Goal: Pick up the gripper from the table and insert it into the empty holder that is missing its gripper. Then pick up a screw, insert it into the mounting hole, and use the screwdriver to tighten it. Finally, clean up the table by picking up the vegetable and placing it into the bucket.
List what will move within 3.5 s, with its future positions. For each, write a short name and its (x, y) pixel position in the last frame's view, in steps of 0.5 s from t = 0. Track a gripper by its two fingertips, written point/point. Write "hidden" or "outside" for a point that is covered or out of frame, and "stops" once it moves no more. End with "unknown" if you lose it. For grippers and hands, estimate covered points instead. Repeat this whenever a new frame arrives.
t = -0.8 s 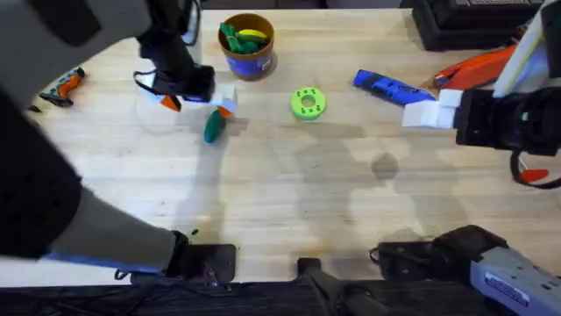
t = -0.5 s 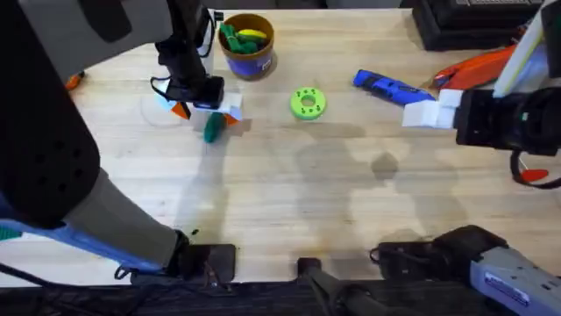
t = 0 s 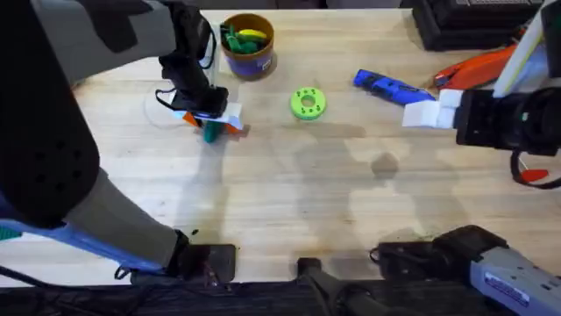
dark green toy cucumber: (215, 125) (213, 125) (210, 105) (289, 57) (273, 44) (265, 41) (256, 38) (251, 37)
robot's left gripper: (204, 125)/(233, 129) (218, 126)/(218, 126) (217, 104)/(217, 104) (298, 53)/(298, 53) (280, 38)/(280, 38) (250, 2)/(250, 2) (232, 11)/(271, 15) (188, 35)/(240, 41)

